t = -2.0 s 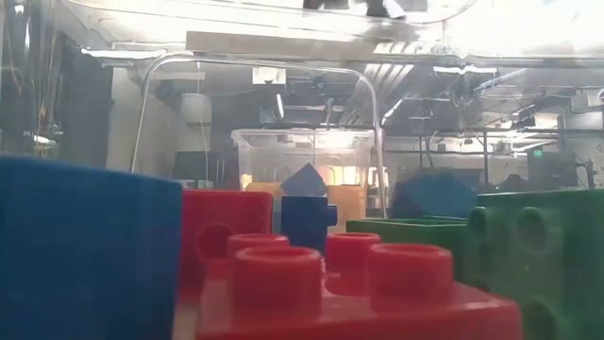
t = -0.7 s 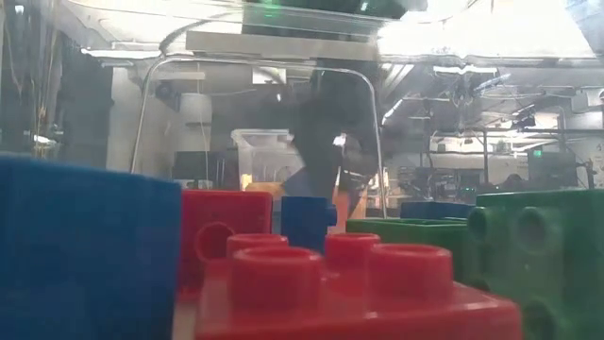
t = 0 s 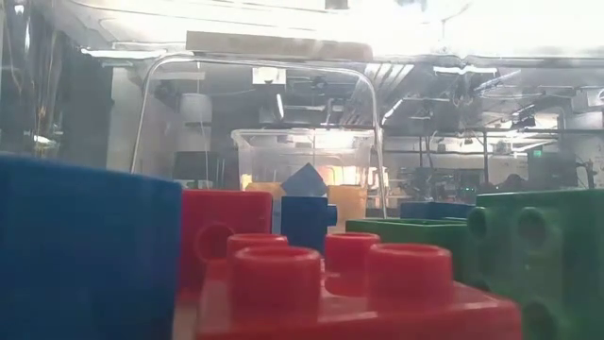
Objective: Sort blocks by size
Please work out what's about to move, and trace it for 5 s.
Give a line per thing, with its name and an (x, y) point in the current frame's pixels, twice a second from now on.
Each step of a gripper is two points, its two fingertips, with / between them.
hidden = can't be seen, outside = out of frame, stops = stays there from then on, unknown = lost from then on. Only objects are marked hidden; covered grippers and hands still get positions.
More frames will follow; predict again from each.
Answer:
robot's left gripper: outside (242, 33)/outside (262, 176)/(277, 165) (268, 202)/(282, 198) (276, 212)/(291, 208) (261, 168)/(273, 163) (250, 203)/(260, 201) (247, 229)/(254, 233) (254, 75)/(254, 66) outside outside

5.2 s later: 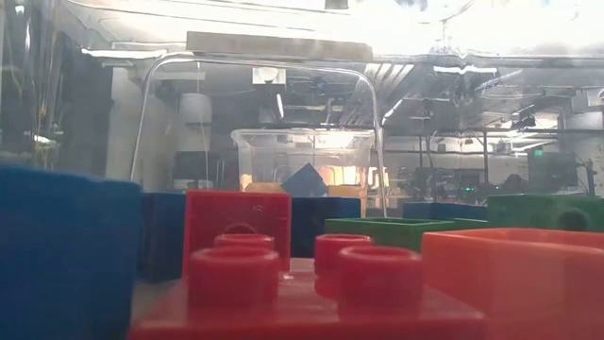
robot's left gripper: outside (153, 35)/(146, 14) (152, 65)/(152, 65) (153, 62)/(153, 61) (153, 63)/(153, 63) (157, 74)/(156, 73) stops
robot's right gripper: outside outside outside (357, 58)/(357, 58) (408, 87)/(408, 87) (451, 189)/(451, 189) (461, 121)/(460, 122) (465, 84)/(465, 84) (466, 89)/(465, 89) stops

